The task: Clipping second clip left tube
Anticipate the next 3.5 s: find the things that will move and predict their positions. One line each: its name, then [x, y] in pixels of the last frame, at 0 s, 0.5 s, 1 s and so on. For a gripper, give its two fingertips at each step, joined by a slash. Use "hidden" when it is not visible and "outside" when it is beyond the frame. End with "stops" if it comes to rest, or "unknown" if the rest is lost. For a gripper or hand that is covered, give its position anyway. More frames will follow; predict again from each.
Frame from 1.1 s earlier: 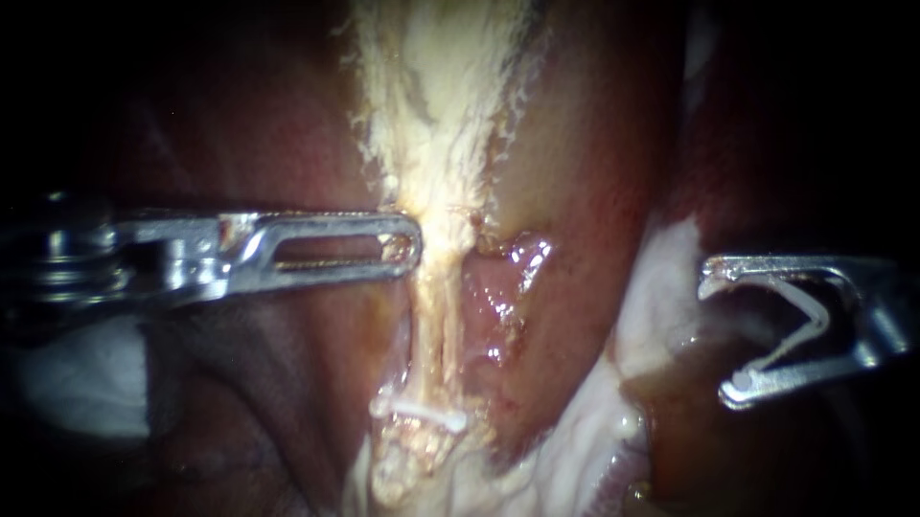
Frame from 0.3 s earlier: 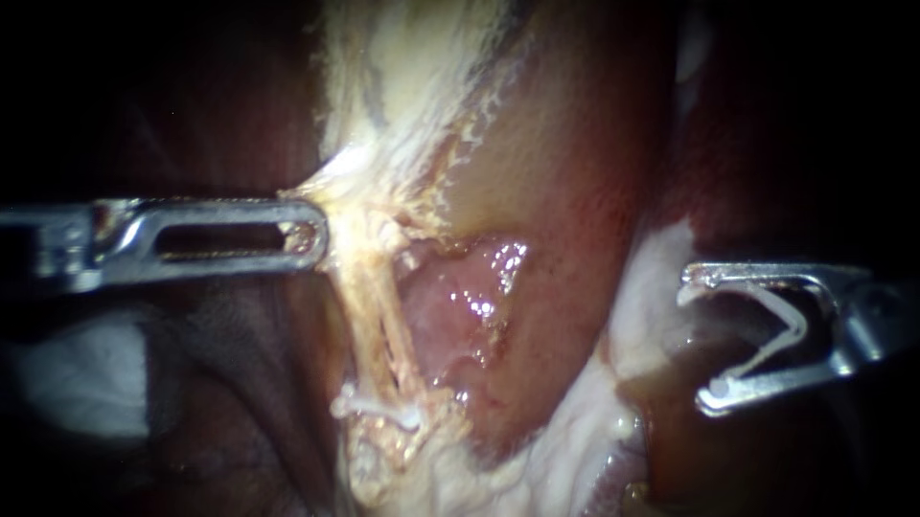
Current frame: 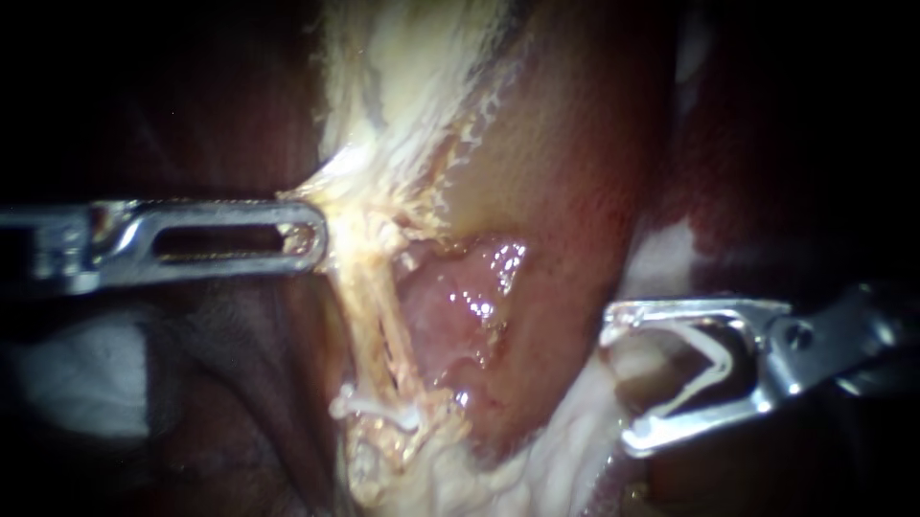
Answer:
white surgical clip: [678, 372] [526, 390] [461, 381] [428, 381] [410, 388] [399, 395] [388, 403] [377, 411]
left gripper: [326, 237]/[321, 225] [331, 242]/[325, 230] [336, 246]/[330, 235] [338, 255]/[333, 243] [344, 267]/[338, 256] stops
right gripper: [605, 312]/[624, 447] [460, 338]/[471, 456] [404, 332]/[410, 439] [378, 334]/[375, 437] [375, 339]/[354, 441] [370, 355]/[341, 437] [365, 371]/[329, 432] [359, 386]/[316, 428]

